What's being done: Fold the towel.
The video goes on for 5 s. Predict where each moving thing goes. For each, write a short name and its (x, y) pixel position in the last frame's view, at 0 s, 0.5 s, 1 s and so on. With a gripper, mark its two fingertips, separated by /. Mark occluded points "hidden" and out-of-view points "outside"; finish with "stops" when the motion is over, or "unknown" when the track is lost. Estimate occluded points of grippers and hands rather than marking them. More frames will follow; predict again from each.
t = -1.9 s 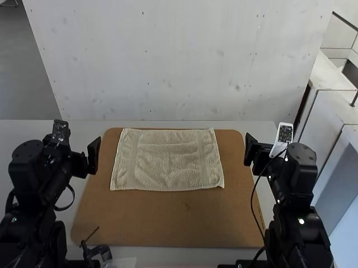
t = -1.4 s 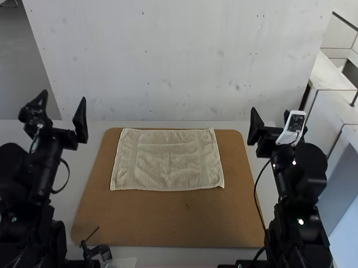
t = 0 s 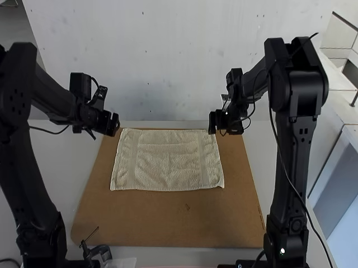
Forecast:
left gripper: (115, 135)/(119, 124) (115, 137)/(119, 127) (115, 137)/(119, 127) (114, 137)/(118, 127) (113, 138)/(118, 128) (120, 141)/(124, 131) (126, 139)/(130, 132) (126, 137)/(130, 131) (125, 135)/(128, 132) (125, 135)/(126, 132) (124, 132)/(126, 130)
right gripper: (210, 133)/(213, 123) (209, 133)/(212, 123) (208, 134)/(211, 124) (208, 133)/(211, 125) (209, 131)/(212, 127) stops

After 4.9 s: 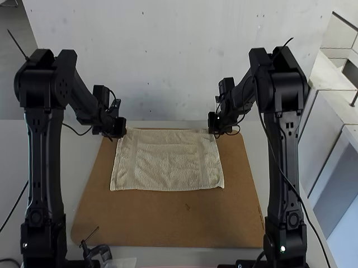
beige towel: (168, 160) (168, 155) (166, 155) (166, 164) (166, 171) (166, 175) stops
left gripper: (124, 135)/(126, 132) (123, 123)/(125, 121) (116, 130)/(118, 127) (114, 145)/(115, 142) (113, 159)/(114, 156) (114, 165)/(115, 162) (116, 165)/(116, 161) (119, 165)/(117, 159) (118, 152)/(116, 146) (114, 127)/(111, 124) (113, 127)/(110, 124)
right gripper: (210, 133)/(212, 131) (214, 123)/(215, 121) (216, 124)/(217, 121) (222, 143)/(222, 141) (223, 158)/(224, 155) (220, 164)/(221, 161) (218, 163)/(220, 158) (216, 161)/(218, 156) (215, 165)/(218, 156) (216, 172)/(219, 159) (216, 171)/(220, 160)

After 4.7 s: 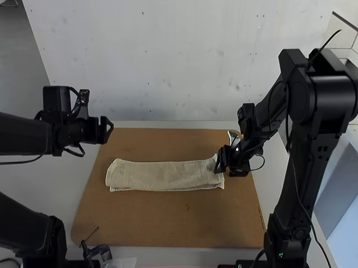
beige towel: (166, 175) (167, 175) (166, 175) (171, 174) (183, 171) (216, 167) (236, 163) (234, 159) (233, 156) (230, 156) (227, 158)
right gripper: (215, 173)/(218, 160) (218, 170)/(221, 160) (208, 175)/(213, 166) (214, 174)/(217, 169) (227, 170)/(230, 166) (259, 166)/(262, 162) (271, 161)/(274, 157) (253, 154)/(256, 150) (235, 147)/(238, 143) (222, 150)/(224, 147) (214, 158)/(216, 154)

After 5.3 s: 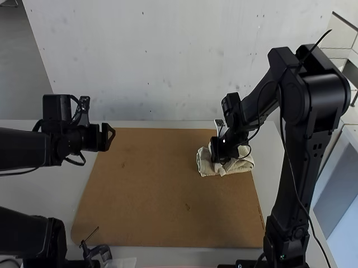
right gripper: (212, 160)/(214, 155) (207, 155)/(210, 146) (197, 147)/(203, 138) (206, 149)/(209, 143) (209, 157)/(210, 154) (206, 161)/(207, 157) (213, 143)/(215, 140) (208, 162)/(210, 158) (201, 165)/(203, 161) (197, 161)/(199, 157) (202, 155)/(204, 151)

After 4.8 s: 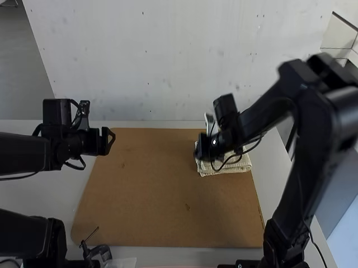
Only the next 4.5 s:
left gripper: (115, 136)/(112, 133) (115, 136)/(112, 133) (115, 136)/(112, 133) (115, 135)/(111, 132) (111, 125)/(102, 120) (100, 103)/(70, 93) (103, 117)/(71, 98) (105, 123)/(74, 102) (103, 127)/(73, 111) (99, 128)/(68, 121)
right gripper: (195, 155)/(197, 151) (213, 156)/(214, 152) (205, 167)/(207, 163) (194, 160)/(198, 154) (210, 94)/(220, 90) (255, 47)/(288, 53) (254, 107)/(289, 111) (249, 125)/(283, 128) (247, 133)/(282, 135) (248, 133)/(282, 135)

